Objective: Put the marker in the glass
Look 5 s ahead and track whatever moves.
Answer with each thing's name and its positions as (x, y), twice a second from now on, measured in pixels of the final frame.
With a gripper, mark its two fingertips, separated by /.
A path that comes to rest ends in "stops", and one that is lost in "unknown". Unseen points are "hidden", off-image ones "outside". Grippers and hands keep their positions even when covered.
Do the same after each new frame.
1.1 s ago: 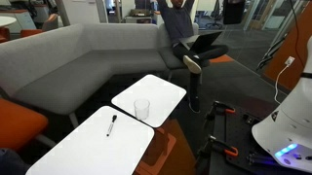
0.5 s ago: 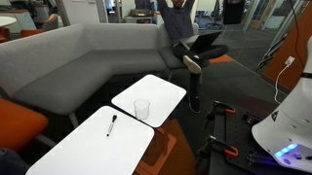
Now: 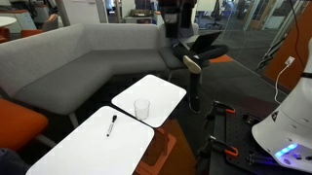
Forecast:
gripper: (182, 28)/(170, 37) (147, 58)/(144, 74) (127, 69)/(132, 84) (116, 73)/(129, 85) (116, 75)/(130, 85) (112, 95)/(130, 100) (100, 111)/(120, 111) (95, 125)/(115, 122) (98, 128)/(117, 126) (106, 127)/(121, 126) (109, 127)/(115, 127)

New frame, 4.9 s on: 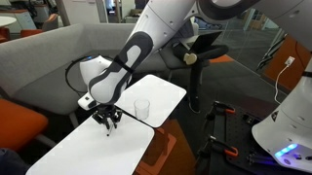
black and white marker: (112, 125) (112, 125) (113, 125) (113, 125) (112, 125) (104, 123) (104, 108) (112, 101) (124, 97) (139, 99) (141, 100)
gripper: (108, 128)/(116, 127) (111, 126)/(111, 126) (107, 127)/(116, 125) (106, 127)/(118, 126) (111, 127)/(113, 127) (102, 127)/(104, 127) (103, 113)/(105, 113) (111, 103)/(114, 104) (124, 98)/(126, 99) (138, 97)/(140, 98) (140, 99)/(142, 100)

